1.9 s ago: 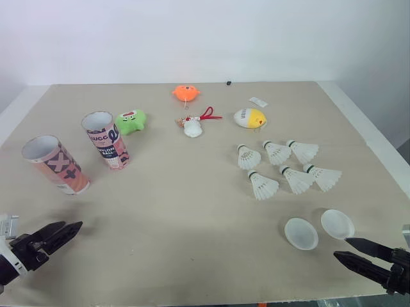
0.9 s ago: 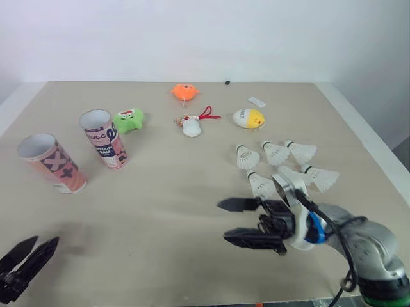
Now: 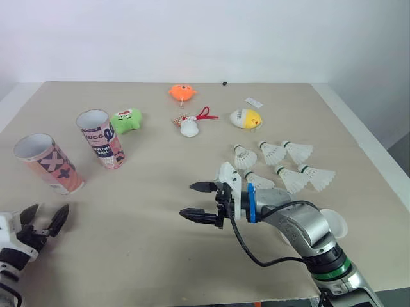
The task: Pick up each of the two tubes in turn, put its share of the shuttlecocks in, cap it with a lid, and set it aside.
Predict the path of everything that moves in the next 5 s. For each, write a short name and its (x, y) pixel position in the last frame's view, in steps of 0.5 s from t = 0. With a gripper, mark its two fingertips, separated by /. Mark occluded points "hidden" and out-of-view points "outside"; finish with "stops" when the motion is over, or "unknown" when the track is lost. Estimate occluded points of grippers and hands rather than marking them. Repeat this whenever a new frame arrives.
pink patterned tube: (51, 166) (51, 166) (52, 163) (53, 161) (74, 163) (110, 168) (145, 173) (157, 190) (141, 207) (124, 215) (125, 212)
left gripper: (38, 204)/(69, 204) (48, 189)/(76, 192) (51, 181)/(79, 182) (54, 173)/(82, 173) (77, 173)/(101, 176) (114, 179)/(131, 187) (151, 184)/(161, 199) (160, 198)/(168, 217) (140, 215)/(143, 235) (119, 220)/(119, 241) (118, 217)/(118, 236)
right gripper: (189, 186)/(179, 212) (192, 176)/(178, 197) (193, 168)/(178, 188) (193, 160)/(177, 179) (209, 164)/(192, 184) (235, 176)/(217, 197) (261, 187)/(242, 210) (264, 191)/(240, 207) (258, 189)/(232, 202) (253, 185)/(227, 196) (254, 187)/(229, 196)

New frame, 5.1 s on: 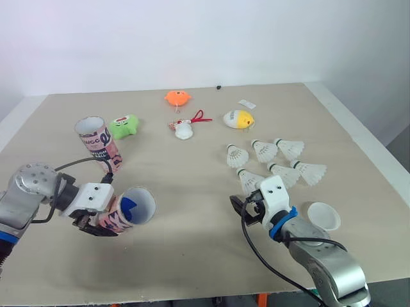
pink patterned tube: (126, 211) (130, 208) (133, 208) (136, 208) (136, 209) (136, 209) (134, 210) (134, 211) (137, 212) stops
white shuttlecock: (250, 182) (255, 183) (259, 184) (244, 178) (204, 172) (183, 178) (170, 182) (157, 193) (139, 209) stops
white shuttlecock: (236, 155) (241, 156) (246, 157) (248, 157) (247, 157) (246, 157) hidden hidden (249, 159) stops
white shuttlecock: (284, 175) (289, 176) (295, 178) (297, 179) (297, 179) (296, 179) hidden hidden (299, 181) stops
left gripper: (119, 216)/(119, 235) (123, 215)/(123, 234) (127, 215)/(127, 235) (129, 216)/(129, 235) (129, 216)/(129, 236) (129, 217)/(128, 236) (127, 219)/(126, 239) (127, 220)/(126, 240) (129, 220)/(128, 240) stops
right gripper: (255, 187)/(230, 196) (254, 187)/(230, 194) (247, 189)/(240, 191) (242, 184)/(237, 187) (212, 179)/(207, 185) (193, 181)/(190, 189) (175, 175)/(176, 195) (189, 163)/(186, 191) (222, 153)/(212, 179) (247, 168)/(224, 178) (242, 155)/(224, 167)

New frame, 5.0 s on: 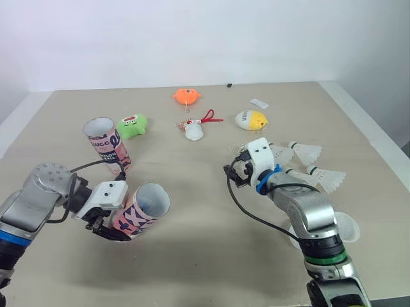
pink patterned tube: (140, 211) (141, 212) (141, 213) (140, 212) (140, 211) (142, 212) (148, 212) (154, 213) (164, 218) (172, 215) (174, 213)
white shuttlecock: (249, 159) (239, 155) (211, 144) (181, 172) (151, 200) (147, 206) (154, 206) (159, 207) (169, 211) (177, 209) (179, 207)
white shuttlecock: (302, 181) (302, 181) hidden hidden hidden (303, 182) (312, 187) (317, 188) (322, 191) (324, 191) (317, 189)
white round lid: (305, 238) (305, 238) (307, 238) (306, 238) (305, 237) (309, 239) (318, 246) (323, 246) (328, 251) stops
left gripper: (133, 220)/(131, 240) (134, 221)/(133, 241) (134, 222)/(133, 242) (134, 222)/(132, 242) (133, 221)/(131, 241) (135, 221)/(134, 241) (142, 221)/(141, 241) (148, 221)/(146, 241) (158, 227)/(156, 248) (166, 224)/(163, 244) (167, 222)/(165, 242)
right gripper: (242, 155)/(224, 167) (234, 153)/(228, 156) (209, 147)/(207, 153) (182, 164)/(189, 182) (154, 181)/(171, 210) (186, 156)/(191, 189) (278, 181)/(265, 209) (325, 204)/(304, 224) (328, 209)/(307, 226) (328, 203)/(306, 218) (319, 198)/(301, 210)

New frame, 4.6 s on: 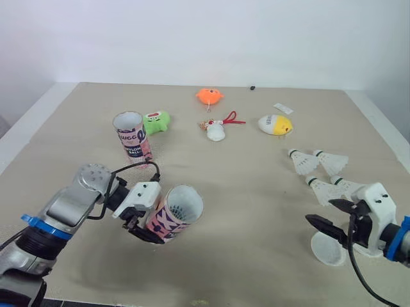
pink patterned tube: (174, 214) (174, 213) (174, 211) (174, 210) (171, 207) (169, 203) (168, 202) (169, 201) (170, 200) (170, 198) (168, 196)
white shuttlecock: (179, 209) (179, 207) (180, 206) (180, 204) (176, 200) (175, 196) hidden hidden hidden hidden hidden
white shuttlecock: (324, 191) (315, 189) (307, 187) (299, 185) (230, 179) (197, 173) (180, 187) (177, 189) (179, 187) (176, 190) (174, 189)
white round lid: (328, 249) (327, 248) (326, 248) (325, 247) (320, 244) (319, 243) stops
left gripper: (167, 223)/(165, 243) (167, 222)/(165, 242) (168, 220)/(165, 240) (168, 219)/(165, 239) (164, 215)/(160, 235) (162, 211)/(159, 231) (162, 211)/(159, 230) (163, 210)/(160, 229) (164, 209)/(161, 228) stops
right gripper: (328, 201)/(306, 216) (317, 198)/(300, 209) (305, 194)/(294, 202) (294, 191)/(289, 194) (233, 184)/(230, 191) (202, 179)/(202, 186) (195, 159)/(208, 191) (186, 164)/(195, 187) (177, 175)/(179, 180) (173, 185)/(176, 190) (171, 185)/(174, 190)

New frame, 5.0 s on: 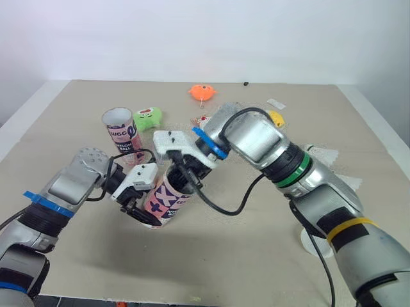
pink patterned tube: (168, 196) (185, 195) (200, 195) (209, 203) (210, 204) (209, 203) (209, 200) (208, 197) (208, 194) stops
white shuttlecock: (174, 189) (187, 187) (201, 187) (211, 196) (212, 198) (210, 198) (209, 195) (209, 190) (208, 186) (208, 187) hidden
white round lid: (318, 242) (320, 242) (321, 242) (319, 239) (318, 237) (318, 235) (312, 231) (302, 224) (287, 211) (247, 171) (211, 177)
left gripper: (164, 206)/(161, 225) (183, 205)/(184, 225) (199, 205)/(203, 226) (207, 212)/(208, 233) (210, 211)/(212, 232) (211, 208)/(216, 228) (211, 206)/(217, 225) (211, 204)/(216, 223) (211, 202)/(216, 221) (210, 201)/(215, 220) (213, 198)/(217, 217)
right gripper: (171, 185)/(174, 190) (223, 179)/(224, 184) (278, 178)/(275, 185) (345, 201)/(333, 218) (343, 204)/(332, 226) (325, 203)/(317, 227) (312, 202)/(306, 223) (302, 202)/(297, 214) (285, 193)/(283, 199) (242, 152)/(241, 158) (205, 163)/(206, 169)

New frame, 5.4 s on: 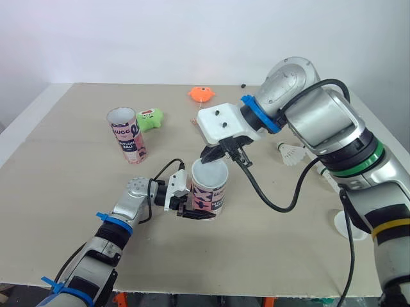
pink patterned tube: (209, 190) (211, 191) (208, 191) (208, 191) (207, 192) (207, 192) (207, 192) (207, 191) (205, 191) (202, 190) (198, 189)
white round lid: (210, 172) (213, 173) (210, 175) (210, 175) (209, 175) (209, 175) (209, 176) (209, 177) (207, 177) (202, 176) (197, 175)
left gripper: (212, 198)/(216, 216) (213, 198)/(217, 216) (211, 199)/(214, 217) (210, 199)/(214, 217) (210, 199)/(214, 217) (206, 199)/(210, 217) (190, 197)/(193, 220) (173, 195)/(175, 222) (167, 191)/(170, 221) (169, 185)/(171, 218) (170, 180)/(173, 215)
right gripper: (201, 157)/(202, 162) (204, 158)/(206, 164) (193, 154)/(202, 175) (197, 161)/(204, 176) (201, 167)/(206, 176) (208, 174)/(210, 181) (225, 187)/(224, 201) (242, 199)/(238, 222) (237, 202)/(231, 227) (218, 199)/(212, 222) (199, 196)/(192, 217)

